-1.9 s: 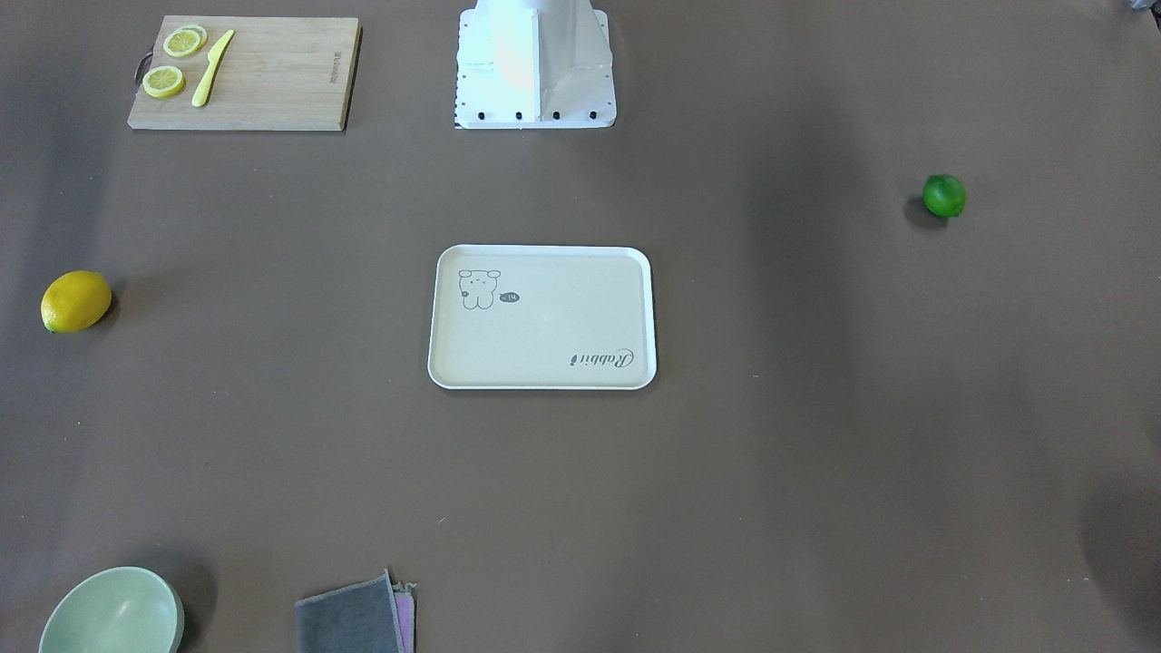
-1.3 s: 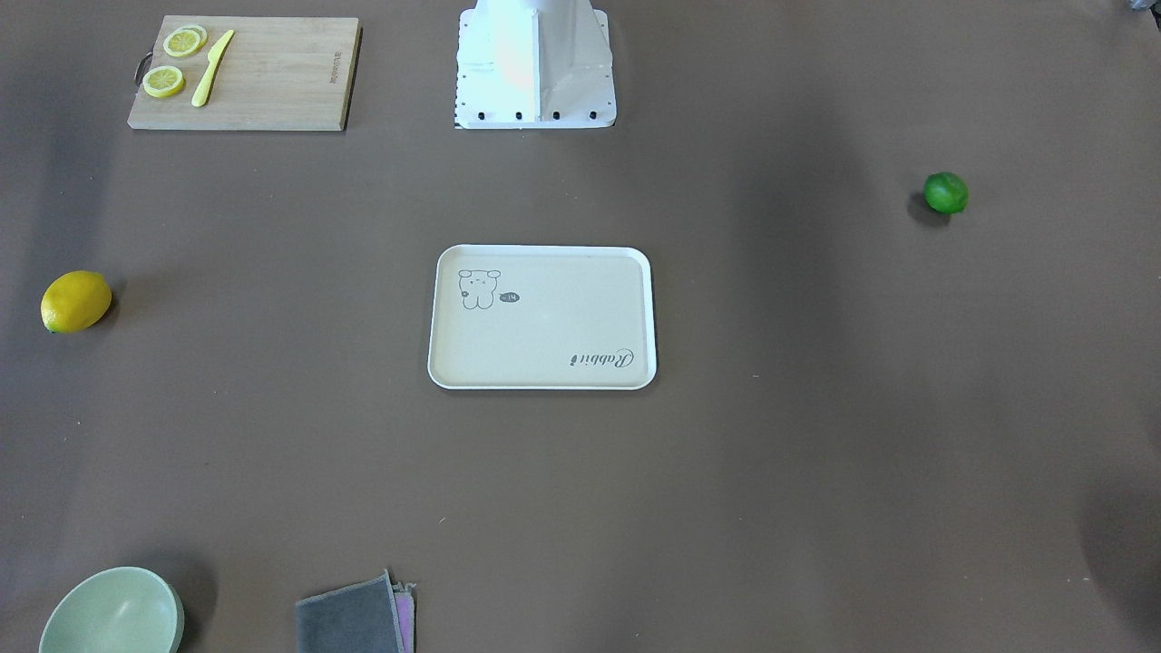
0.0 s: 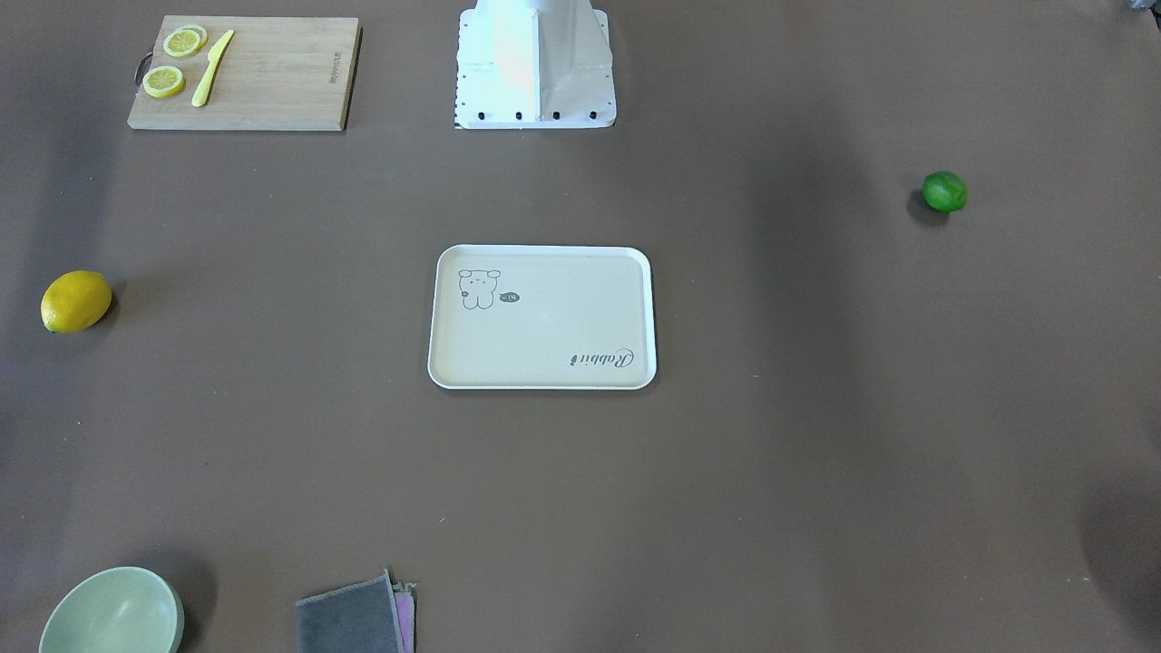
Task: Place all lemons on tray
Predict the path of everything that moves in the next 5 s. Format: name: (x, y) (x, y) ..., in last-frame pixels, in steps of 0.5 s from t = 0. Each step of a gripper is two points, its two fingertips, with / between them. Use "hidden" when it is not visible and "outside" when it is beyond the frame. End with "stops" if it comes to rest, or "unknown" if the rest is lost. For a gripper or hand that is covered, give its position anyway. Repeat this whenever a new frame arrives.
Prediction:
green lime: (943, 190) (943, 192) (943, 192) (943, 192) (944, 192) (945, 192) (945, 192) (949, 192) (932, 197) (872, 222) (772, 271)
robot's left gripper: outside outside/(1147, 166) (1117, 185)/(1066, 165) (1039, 202)/(989, 190) (1001, 199)/(952, 191) (988, 199)/(940, 191) (975, 199)/(928, 191) (968, 201)/(927, 192) (945, 202)/(921, 194) (888, 228)/(865, 218) (784, 278)/(760, 268)

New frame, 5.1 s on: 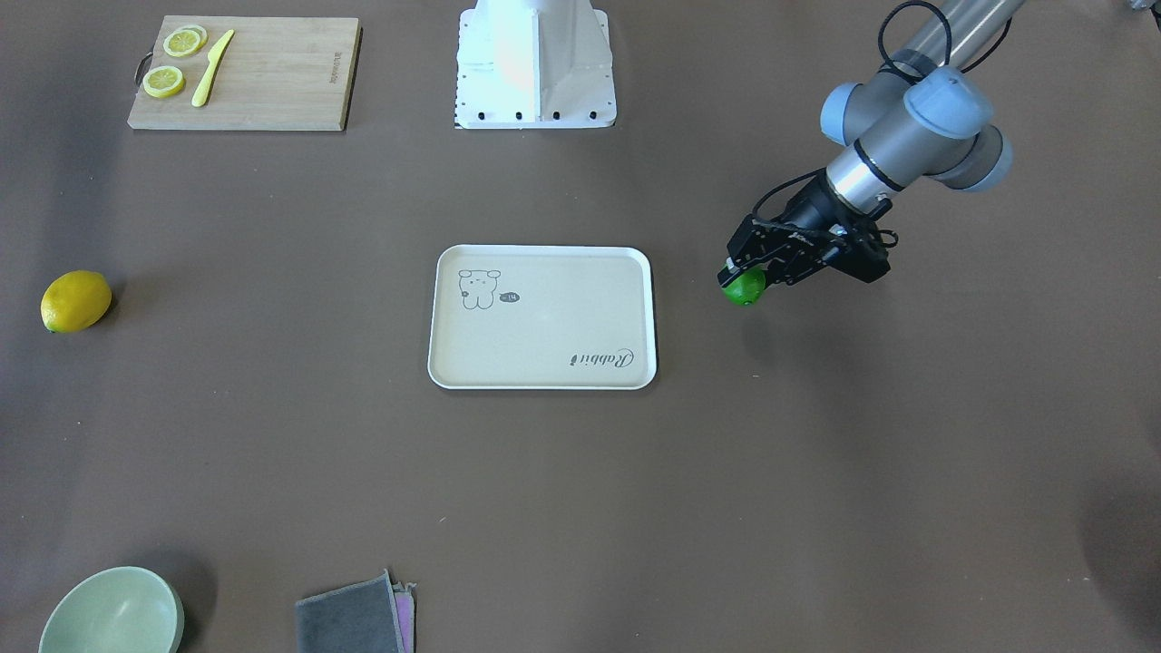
green lime: (744, 285) (668, 303) (593, 321) (580, 323) (591, 319) (602, 314) stops
whole yellow lemon: (76, 301) (76, 301) (76, 301) (76, 301) (76, 301) (76, 301) (76, 301) (76, 301) (94, 302) (126, 305) (204, 304)
robot's left gripper: (747, 291)/(722, 281) (638, 315)/(609, 307) (598, 311)/(565, 302) (633, 293)/(573, 278) (829, 269)/(758, 252) (919, 260)/(848, 238) (919, 260)/(848, 238) (916, 262)/(845, 239) (916, 263)/(845, 240) (916, 264)/(845, 241) (915, 275)/(844, 253)
robot's right gripper: outside outside outside outside outside outside (22, 288)/outside (69, 315)/(14, 303) (89, 312)/(36, 301) (98, 315)/(58, 308) (214, 325)/(173, 319)

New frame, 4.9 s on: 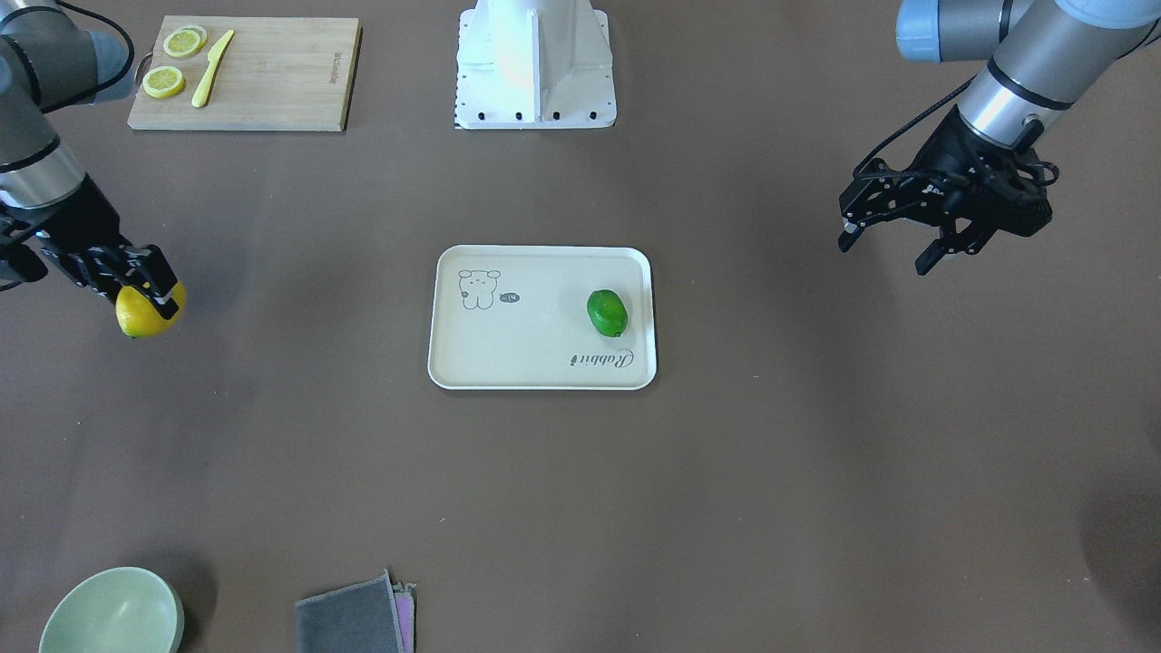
whole yellow lemon: (149, 307) (342, 299) (463, 306) (478, 314) (456, 321) stops
robot's left gripper: (916, 269)/(845, 248) (913, 284)/(843, 262) (912, 284)/(842, 262) (913, 283)/(843, 261) (932, 285)/(861, 265) (1100, 285)/(1014, 264) outside outside outside outside outside
robot's right gripper: (161, 317)/(120, 311) (358, 316)/(313, 311) (503, 319)/(460, 313) (515, 330)/(456, 320) (421, 312)/(342, 302) (104, 317)/outside outside outside outside outside outside

